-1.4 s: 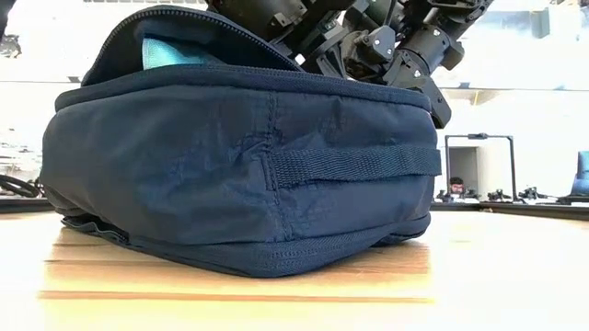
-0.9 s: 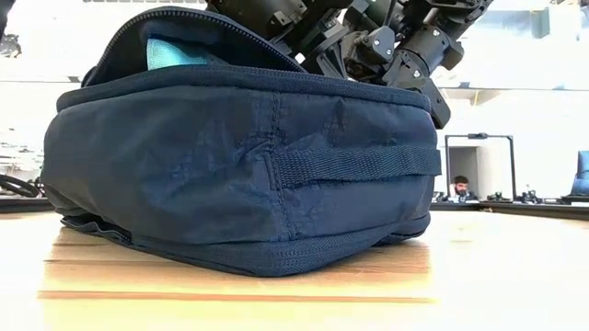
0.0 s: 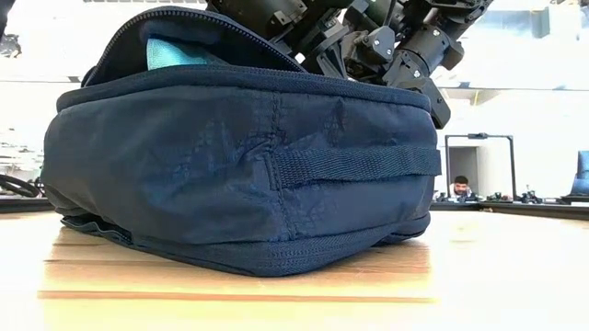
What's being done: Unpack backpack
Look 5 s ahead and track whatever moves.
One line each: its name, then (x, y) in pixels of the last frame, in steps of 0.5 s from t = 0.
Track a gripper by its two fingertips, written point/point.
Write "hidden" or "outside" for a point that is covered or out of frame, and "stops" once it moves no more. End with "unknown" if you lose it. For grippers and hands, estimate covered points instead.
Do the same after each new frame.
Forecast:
left gripper: (341, 99)/(350, 96) (341, 99)/(350, 96) (341, 99)/(350, 96) (341, 99)/(350, 96) (342, 99)/(352, 96) (343, 99)/(352, 96) (347, 102)/(356, 98) (355, 106)/(364, 102) (348, 109)/(358, 106) (318, 111)/(328, 108) (287, 112)/(298, 110)

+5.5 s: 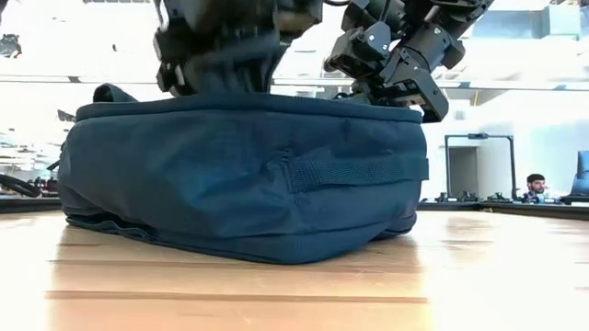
navy blue backpack: (243, 173) (243, 162) (228, 153) (243, 155) (252, 159) (244, 166) (230, 173) (230, 173) (225, 166) (198, 127) (195, 103)
white mesh pouch with teal zipper: hidden (241, 145) (207, 131) (221, 138) (230, 143) (222, 145) (210, 149) (210, 149) (201, 136) (183, 95) (183, 74)
left gripper: (235, 129)/(247, 127) (290, 94)/(304, 90) (239, 14)/(253, 11) outside outside outside (161, 89)/(168, 87) (161, 82)/(168, 79) (177, 81)/(186, 78) (182, 66)/(198, 62) (177, 39)/(195, 34)
right gripper: (368, 147)/(391, 149) (359, 131)/(391, 133) (377, 106)/(410, 110) (363, 77)/(389, 82) (347, 68)/(371, 74) (336, 106)/(362, 111) (337, 144)/(361, 148) (341, 146)/(356, 149) (336, 133)/(347, 136) (306, 88)/(316, 92) (295, 60)/(305, 64)

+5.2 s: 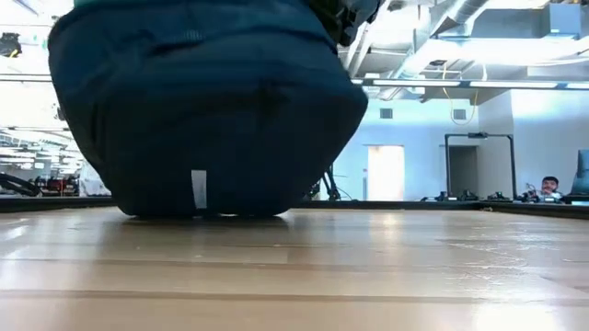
navy blue backpack: (204, 103) (210, 117) (216, 125) (225, 129) (248, 116) (271, 104) (290, 115) (262, 158) (236, 165) (209, 175) (203, 173)
white mesh pouch with teal zipper: (189, 74) (193, 81) (194, 90) (200, 93) (227, 77) (253, 61) (267, 52) (296, 29) (439, 120) (488, 169) (506, 192)
left gripper: (175, 28)/(193, 23) (182, 13)/(190, 9) (193, 66)/(202, 62) (203, 108)/(211, 104) (203, 105)/(211, 101) (204, 103)/(212, 98) (198, 110)/(206, 106) (141, 122)/(150, 119) (118, 129)/(127, 125) (117, 133)/(127, 130) (118, 124)/(129, 120)
right gripper: (299, 57)/(308, 61) (290, 81)/(299, 85) (269, 73)/(279, 76) (253, 66)/(262, 70) outside outside outside outside (445, 26)/(460, 26) (486, 127)/(508, 129) (486, 132)/(524, 133)

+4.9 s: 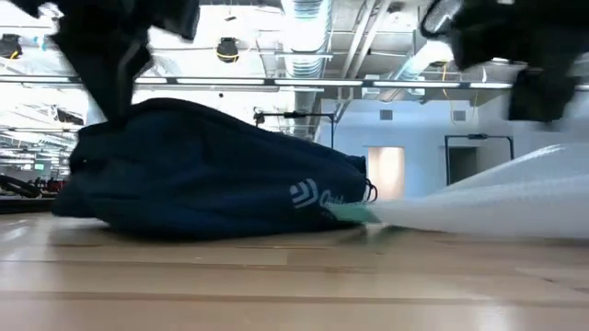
navy blue backpack: (207, 173) (187, 175) (141, 177) (115, 177) stops
white mesh pouch with teal zipper: (506, 190) (506, 196) (506, 200) (506, 202) (482, 207) (442, 215) (442, 215) (427, 215) (390, 209) (345, 146) (333, 132)
left gripper: (114, 124)/(125, 120) (135, 122)/(146, 118) (165, 74)/(205, 75) (287, 113)/(323, 103) (348, 158)/(365, 144) (329, 154)/(341, 149) (339, 126)/(351, 112) (366, 168)/(389, 160) (373, 159)/(396, 145) (309, 41)/(321, 33) (315, 25)/(330, 15)
right gripper: (514, 120)/(554, 121) (374, 180)/(402, 179) (365, 160)/(379, 156) (450, 167)/(463, 165) (482, 163)/(514, 164) (475, 116)/(536, 120) outside outside (584, 179)/(587, 179) (518, 64)/(530, 62) (481, 32)/(496, 32)

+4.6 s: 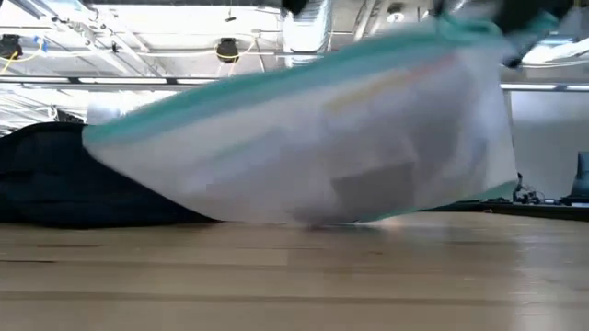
white mesh pouch with teal zipper: (336, 131) (333, 132) (330, 134) (327, 136) (352, 134) (387, 131) (423, 141) (460, 188) (460, 188) (456, 179) (459, 182)
rainbow weekly pill organizer: (329, 134) (321, 139) (312, 144) (304, 149) (325, 155) (352, 156) (405, 158) (479, 213) (479, 218) (482, 217) (491, 216)
left gripper: (293, 13)/(302, 7) (320, 28)/(337, 17) (348, 42)/(372, 27) (375, 57)/(408, 37) (324, 103)/(343, 92) (254, 132)/(262, 129) (156, 156)/(166, 154) (316, 105)/(324, 100) (335, 140)/(342, 132) (291, 171)/(305, 165) (293, 184)/(308, 177)
right gripper: (502, 35)/(515, 33) (476, 31)/(491, 31) (449, 28)/(468, 29) (423, 24)/(444, 28) (463, 36)/(478, 37) (503, 43)/(515, 40) (557, 41)/(571, 39) outside outside (547, 171)/(558, 176) (480, 186)/(475, 176)

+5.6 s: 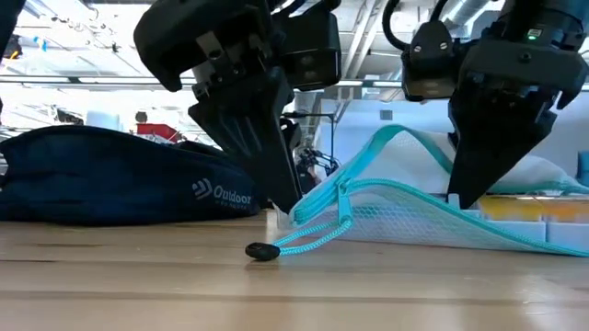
white mesh pouch with teal zipper: (460, 193) (460, 189) (462, 194) (465, 200) (465, 200) (465, 200) (465, 200) (465, 200) (465, 200) (465, 182) (469, 193)
rainbow weekly pill organizer: (492, 219) (504, 188) (498, 104) (492, 20) (433, 57) hidden hidden hidden hidden hidden hidden
round dark patterned case: hidden (515, 211) (515, 211) (515, 211) (515, 211) (515, 211) (515, 211) (515, 211) (515, 211) (508, 210) (502, 209)
left gripper: (290, 213)/(302, 204) (287, 214)/(300, 205) (252, 165)/(263, 158) (217, 115)/(226, 110) outside (157, 69)/(164, 63) (180, 63)/(188, 58) (262, 108)/(271, 103) (302, 168)/(308, 163) (294, 174)/(301, 167) (294, 175)/(302, 170)
right gripper: (462, 208)/(450, 197) (475, 178)/(488, 171) outside outside (389, 64)/(411, 62) (381, 188)/(394, 188) (383, 147)/(396, 150) outside (554, 204)/(580, 224) (417, 176)/(444, 181) (433, 202)/(457, 206)

